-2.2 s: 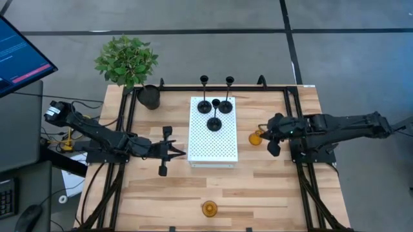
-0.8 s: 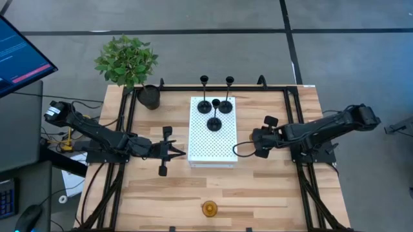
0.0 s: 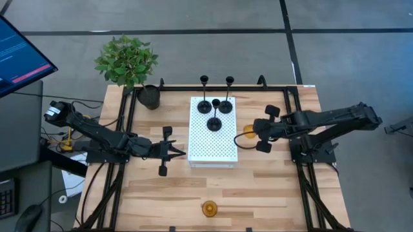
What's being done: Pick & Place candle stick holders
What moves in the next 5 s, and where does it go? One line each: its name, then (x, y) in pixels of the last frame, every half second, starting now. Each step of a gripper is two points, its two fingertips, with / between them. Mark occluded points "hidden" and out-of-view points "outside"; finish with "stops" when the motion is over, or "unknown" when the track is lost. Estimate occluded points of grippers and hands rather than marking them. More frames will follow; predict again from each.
amber glass candle holder: (251, 131) (239, 133) (228, 143) stops
robot's left gripper: (186, 153)/(186, 153) (186, 153)/(186, 153) (186, 153)/(186, 153) (186, 153)/(186, 153) (186, 153)/(186, 153) (186, 153)/(186, 153) (186, 153)/(186, 153) (186, 153)/(186, 153) (187, 161)/(187, 161) (197, 176)/(197, 176) (206, 192)/(206, 193)
robot's right gripper: (255, 128)/(255, 127) (243, 131)/(243, 130) (231, 141)/(231, 140) (227, 141)/(227, 141) (228, 144)/(227, 136) (238, 133)/(238, 128) (256, 128)/(256, 128) (248, 143)/(248, 143) (246, 145)/(246, 145) (246, 142)/(246, 142) (245, 137)/(245, 137)

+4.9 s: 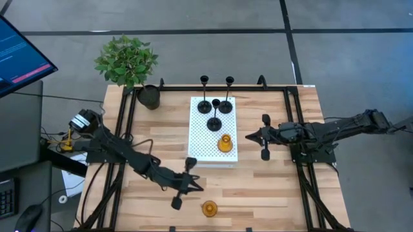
amber glass candle holder: (210, 209) (210, 209) (210, 209) (210, 209) (210, 207) (209, 203) (206, 195) (203, 188) stops
robot's left gripper: (203, 190)/(203, 190) (209, 202)/(209, 202) (209, 208)/(209, 208) (210, 207)/(210, 207) (210, 206)/(210, 207) (209, 199)/(209, 199) (206, 188)/(206, 188) (204, 187)/(204, 187) (193, 196)/(193, 197) (198, 183)/(198, 183) (197, 182)/(197, 182)

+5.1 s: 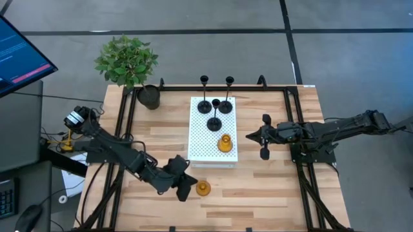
amber glass candle holder: (203, 188) (203, 188) (203, 188) (203, 188) (203, 188) (204, 188) (206, 190) (207, 193) (207, 194) (206, 187) (202, 169)
robot's left gripper: (197, 181)/(197, 181) (199, 180)/(199, 180) (196, 187)/(196, 187) (197, 181)/(199, 183) (196, 180)/(200, 183) (197, 180)/(201, 182) (203, 189)/(207, 191) (205, 190)/(205, 190) (197, 191)/(197, 191) (199, 183)/(199, 184) (192, 166)/(193, 167)

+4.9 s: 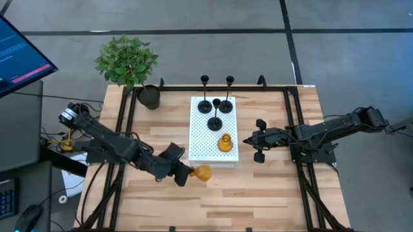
amber glass candle holder: (201, 173) (203, 157) (203, 151) (204, 146) (205, 143) stops
robot's left gripper: (192, 169)/(193, 170) (193, 152)/(193, 153) (194, 138)/(195, 139) (198, 138)/(199, 139) (199, 137)/(200, 138) (199, 137)/(201, 138) (200, 134)/(202, 135) (201, 126)/(203, 128) (192, 134)/(192, 135) (186, 150)/(186, 150) (180, 144)/(180, 145)
robot's right gripper: (243, 142)/(243, 142) (243, 142)/(243, 142) (242, 141)/(242, 141) (242, 141)/(242, 141) (243, 142)/(243, 142) (243, 142)/(243, 142) (243, 142)/(243, 142) (243, 142)/(243, 142) (245, 143)/(245, 143) (247, 144)/(247, 144) (259, 141)/(259, 141)

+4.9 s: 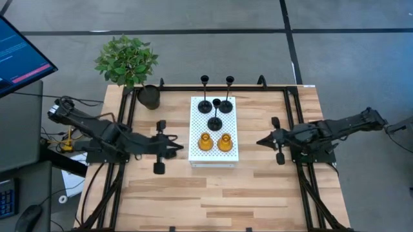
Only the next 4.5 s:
robot's left gripper: (182, 145)/(182, 145) (170, 143)/(170, 144) (164, 151)/(164, 151) (166, 154)/(166, 154) (166, 155)/(166, 155) stops
robot's right gripper: (256, 143)/(256, 143) (265, 136)/(265, 136) (269, 138)/(269, 138) (267, 139)/(267, 139) (261, 144)/(261, 144) (259, 154)/(259, 154) stops

